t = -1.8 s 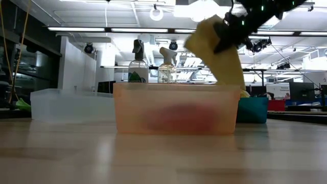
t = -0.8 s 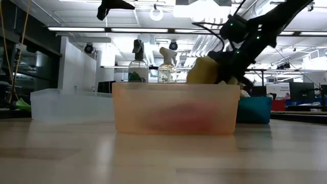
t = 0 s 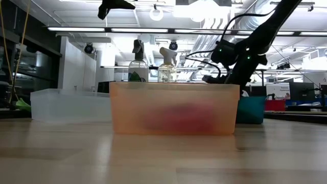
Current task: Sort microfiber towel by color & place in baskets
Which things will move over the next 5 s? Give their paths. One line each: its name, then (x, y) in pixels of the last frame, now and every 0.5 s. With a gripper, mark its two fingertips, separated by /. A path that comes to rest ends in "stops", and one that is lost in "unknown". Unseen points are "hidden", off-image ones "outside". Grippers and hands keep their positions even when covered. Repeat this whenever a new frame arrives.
yellow microfiber towel: hidden hidden (234, 96) (235, 96) (235, 97) (235, 97) (228, 103) hidden hidden hidden hidden
teal basket: (233, 110) (235, 110) (236, 110) (237, 110) (237, 110) (237, 110) (226, 110) stops
robot's left gripper: (135, 7)/(137, 0) (135, 7)/(137, 0) (135, 7)/(137, 0) (135, 7)/(137, 0) (135, 7)/outside (135, 7)/(137, 0) (135, 7)/(137, 0) (135, 7)/(137, 0) (135, 7)/(137, 1) (90, 60)/(93, 60) (73, 88)/(80, 89)
robot's right gripper: (218, 121)/(218, 121) (217, 113)/(221, 115) (221, 81)/(230, 89) (224, 65)/(233, 75) (235, 66)/(244, 73) (237, 76)/(238, 76) (223, 105)/(223, 105) (227, 110)/(227, 110) (224, 83)/(227, 85) (216, 50)/(226, 58) (218, 51)/(228, 60)

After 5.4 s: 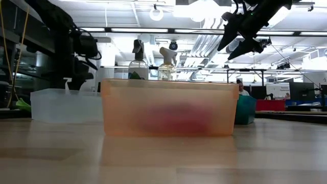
green microfiber towel: (41, 106) (41, 106) (65, 83) (90, 59) (99, 60) (96, 89) (86, 98) stops
robot's left gripper: (64, 98)/(74, 100) (60, 110)/(70, 113) (69, 107)/(70, 107) (96, 41)/(96, 41) (100, 33)/(100, 33) (86, 66)/(86, 66) (87, 82)/(89, 82) (72, 50)/(79, 42) outside outside outside
robot's right gripper: (218, 51)/(228, 60) (218, 51)/(228, 60) (218, 51)/(228, 60) (218, 51)/(228, 60) (220, 56)/(230, 63) (219, 55)/(230, 63) (219, 55)/(229, 63) (219, 55)/(229, 63) (219, 55)/(229, 63) (218, 54)/(227, 61) (215, 45)/(224, 57)

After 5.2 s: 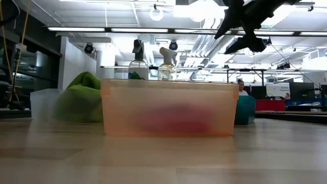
pink microfiber towel: hidden hidden (21, 55) (170, 15) (148, 40) (166, 60) (175, 84) (178, 100) stops
robot's left gripper: outside outside (48, 3)/(48, 3) outside outside outside (171, 27)/(171, 27) (170, 87)/(170, 87) (131, 49)/(135, 37) (103, 25)/(107, 6) outside
robot's right gripper: (215, 40)/(225, 54) (217, 33)/(227, 49) (226, 18)/(233, 35) (228, 20)/(235, 35) (228, 22)/(236, 36) (229, 23)/(237, 36) (228, 23)/(237, 36) (228, 25)/(236, 38) (233, 26)/(241, 41) outside outside

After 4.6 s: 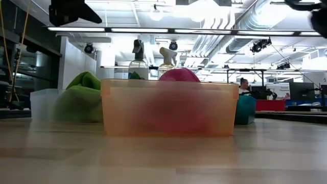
green microfiber towel: (85, 99) (85, 99) (85, 99) (85, 99) (85, 99) (84, 102) (84, 104) stops
green microfiber towel: hidden hidden hidden (201, 9) (109, 29) (99, 62) (90, 79) (86, 81) (85, 83) (83, 86) (82, 88)
robot's left gripper: (103, 22)/(108, 2) outside outside outside outside outside outside outside (116, 44)/(120, 39) (86, 97)/(86, 97) (106, 46)/(106, 45)
robot's right gripper: outside outside outside outside (123, 6)/(123, 6) (112, 65)/(112, 65) (102, 57)/(113, 72) (133, 23)/(142, 37) (219, 14)/(219, 14) outside outside

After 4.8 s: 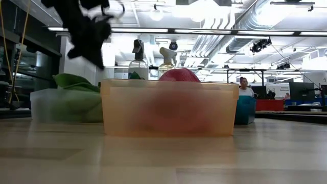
green microfiber towel: hidden hidden hidden hidden (30, 69) (74, 51) (116, 37) (107, 59) (98, 80) (97, 88) (98, 92)
robot's left gripper: (103, 70)/(103, 70) (35, 8)/outside outside outside outside outside (110, 28)/(110, 28) (96, 75)/(96, 75) (86, 91)/(88, 89) (80, 57)/(84, 50) outside
robot's right gripper: outside outside outside outside outside outside outside outside outside (252, 0)/(258, 6) (263, 1)/(263, 2)

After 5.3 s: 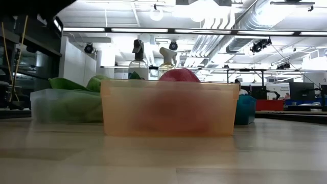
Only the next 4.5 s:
robot's left gripper: outside (75, 25)/(75, 25) (75, 30)/(75, 30) (75, 30)/(75, 30) (76, 32)/(76, 32) (76, 32)/(76, 32) (75, 33)/(75, 33) (80, 40)/(80, 40) stops
robot's right gripper: outside outside (280, 41)/(280, 41) (272, 45)/(272, 45) (264, 41)/(264, 41) stops

